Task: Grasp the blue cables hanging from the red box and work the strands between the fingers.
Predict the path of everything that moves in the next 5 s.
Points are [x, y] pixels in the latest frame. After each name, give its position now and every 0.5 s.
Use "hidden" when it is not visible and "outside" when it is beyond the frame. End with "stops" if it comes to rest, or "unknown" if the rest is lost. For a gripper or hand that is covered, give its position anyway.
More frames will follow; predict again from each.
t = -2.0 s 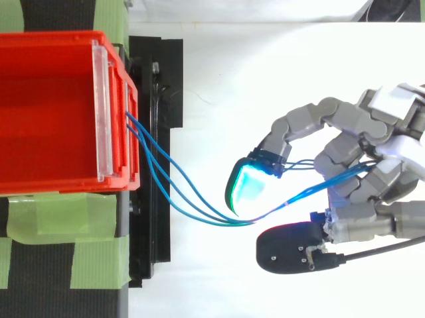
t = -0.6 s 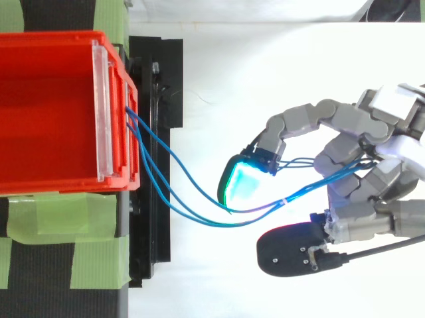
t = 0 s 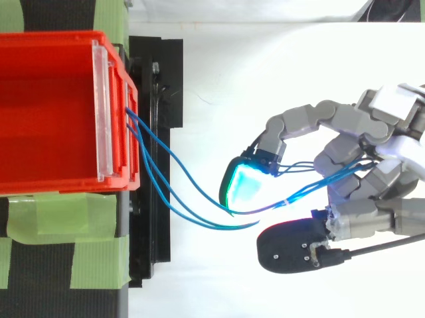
blue cables: [234, 207] [234, 207] [233, 202] [234, 204] [235, 208] [238, 216] [241, 221] [242, 223] [241, 221] [239, 218] [238, 215]

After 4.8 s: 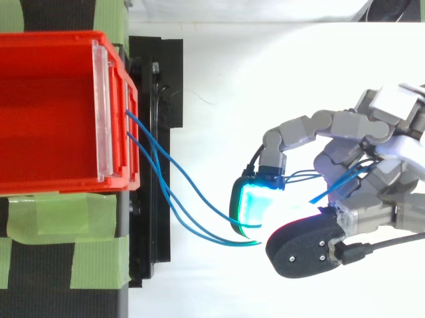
blue cables: [238, 217] [237, 212] [237, 210] [237, 210] [236, 210] [236, 210] [236, 210] [236, 209] stops

